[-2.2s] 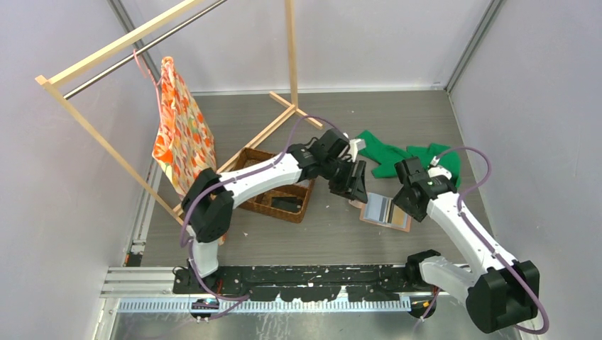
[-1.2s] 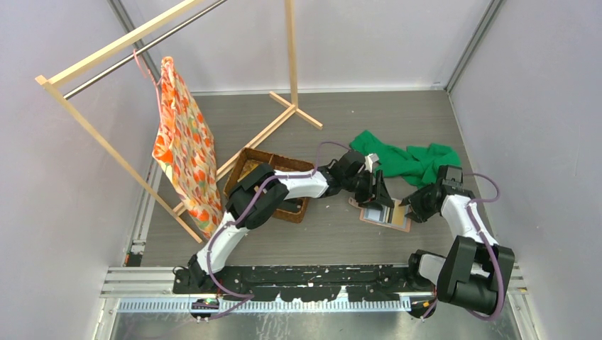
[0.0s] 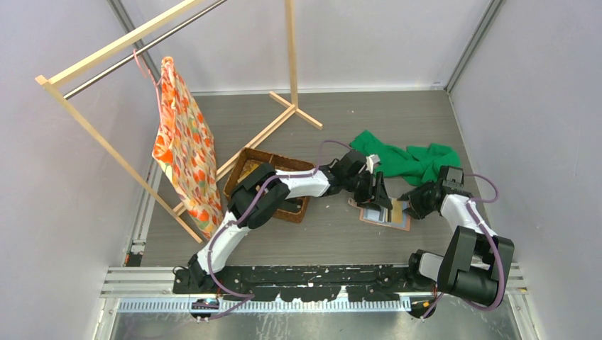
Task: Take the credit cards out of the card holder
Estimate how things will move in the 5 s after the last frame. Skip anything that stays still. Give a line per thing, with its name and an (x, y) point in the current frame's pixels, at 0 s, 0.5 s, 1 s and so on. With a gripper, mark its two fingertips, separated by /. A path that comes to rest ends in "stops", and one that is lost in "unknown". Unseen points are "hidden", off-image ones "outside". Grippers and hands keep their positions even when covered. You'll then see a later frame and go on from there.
gold credit card: (395, 212) (392, 211) (391, 210) (391, 210) (391, 210) (391, 210) (385, 210) (369, 206) hidden hidden (252, 183)
robot's left gripper: (380, 208)/(391, 206) (377, 207)/(386, 205) (377, 207)/(383, 205) (382, 207)/(389, 205) (385, 210)/(390, 208) (385, 210)/(385, 210) (378, 208)/(378, 208) (363, 207)/(363, 207) (340, 182)/(340, 182) (258, 154)/(259, 154) (248, 163)/(248, 163)

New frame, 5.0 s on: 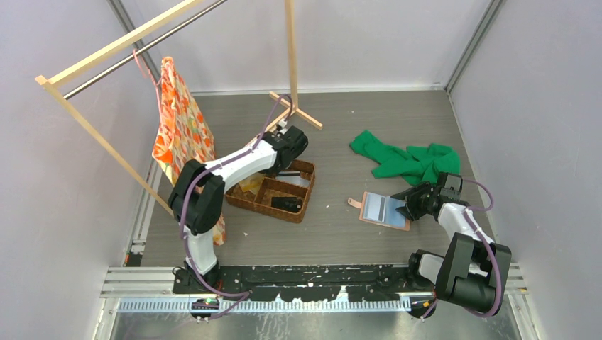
silver patterned credit card: hidden hidden hidden hidden hidden hidden hidden hidden (386, 212) (392, 214) (398, 214)
robot's left gripper: (248, 164)/(248, 164) (246, 165)/(250, 168) (258, 160)/(269, 165) (334, 194)/(345, 198) (364, 207)/(373, 207) (370, 208)/(378, 207) (369, 208)/(376, 207) (372, 208)/(379, 207) (380, 206)/(387, 205) (397, 209)/(403, 208) (394, 211)/(400, 210)
robot's right gripper: (392, 197)/(397, 209) (392, 196)/(397, 209) (392, 198)/(398, 212) (393, 208)/(400, 222) (392, 203)/(396, 210) (387, 207)/(389, 211) (393, 211)/(394, 212) (395, 212)/(395, 213) (395, 213)/(396, 214) (413, 203)/(416, 209) (418, 205)/(421, 211)

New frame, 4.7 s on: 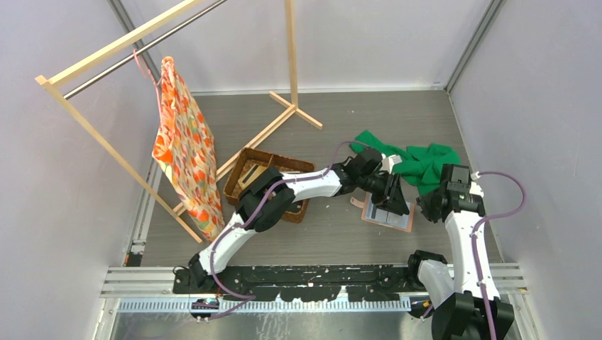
silver patterned credit card: (398, 215) (398, 214) (397, 213) (397, 213) (395, 212) (393, 211) (392, 211) (391, 210) (386, 208) (379, 207) (373, 206)
robot's left gripper: (402, 213)/(408, 211) (383, 209)/(391, 207) (382, 207)/(393, 204) (383, 208)/(394, 206) (383, 210)/(394, 208) (384, 210)/(394, 208) (387, 210)/(390, 209) (387, 210)/(387, 210) (379, 208)/(379, 208) (373, 206)/(374, 206) (365, 204)/(365, 204)
robot's right gripper: (419, 204)/(423, 211) (410, 205)/(413, 210) (406, 208)/(409, 213) (407, 210)/(410, 215) (404, 209)/(407, 215) stops

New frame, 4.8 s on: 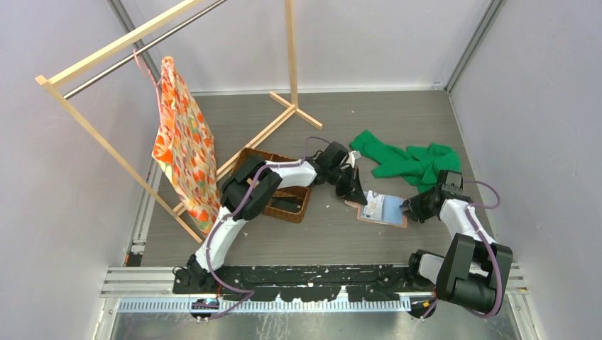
silver patterned credit card: (373, 206) (373, 205) (373, 205) (372, 202) (349, 182) (311, 168) (296, 172) (296, 179) (297, 179) (296, 179) hidden
robot's left gripper: (366, 204)/(367, 204) (365, 204)/(365, 204) (367, 200)/(367, 200) (367, 200)/(367, 200) (353, 181)/(353, 181) (301, 169)/(301, 169) (289, 165)/(289, 165) (286, 171)/(286, 170) (285, 172)/(289, 168) (297, 160)/(302, 157) (356, 181)/(361, 181)
robot's right gripper: (402, 206)/(404, 212) (402, 206)/(404, 212) (403, 208)/(406, 214) (405, 208)/(409, 215) (407, 196)/(415, 213) (407, 197)/(414, 213) (406, 197)/(414, 214) (406, 198)/(414, 214) (406, 198)/(414, 214) (405, 197)/(413, 214) (399, 193)/(406, 207)

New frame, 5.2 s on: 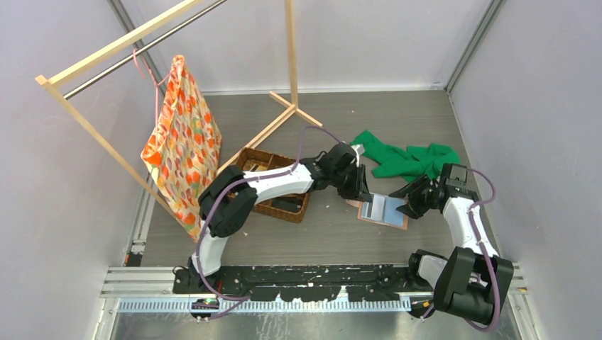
brown card holder with blue sleeves: (383, 210) (383, 210) (383, 210) (377, 209) (372, 207) (369, 206) stops
grey card with black stripe: (374, 208) (374, 208) (374, 208) (369, 205) (363, 203) stops
robot's left gripper: (366, 199)/(371, 199) (363, 209)/(367, 209) (351, 196)/(355, 195) (347, 196)/(351, 195) (347, 188)/(352, 188) (355, 202)/(359, 202) (353, 204)/(357, 203) stops
robot's right gripper: (391, 195)/(397, 207) (387, 203)/(391, 210) (382, 203)/(386, 210) (375, 202)/(380, 209) (367, 200)/(372, 207) (368, 201)/(370, 205) stops

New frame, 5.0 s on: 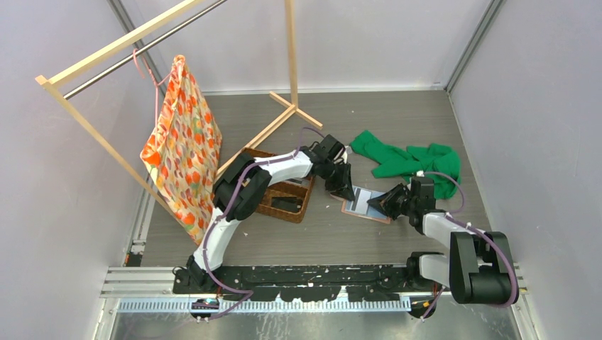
grey card with black stripe: (360, 201) (365, 203) (369, 208) stops
robot's left gripper: (352, 200)/(354, 199) (351, 200)/(354, 200) (351, 200)/(354, 200) (345, 199)/(349, 198) (350, 197)/(354, 196) (360, 206)/(363, 206) stops
robot's right gripper: (369, 201)/(369, 201) (374, 203)/(374, 203) (379, 210)/(379, 210) (381, 213)/(381, 213) (379, 209)/(382, 215) (378, 209)/(382, 215) (378, 209)/(382, 216) (377, 207)/(380, 214) (376, 209)/(377, 211) (375, 204)/(376, 207) (373, 205)/(377, 212)

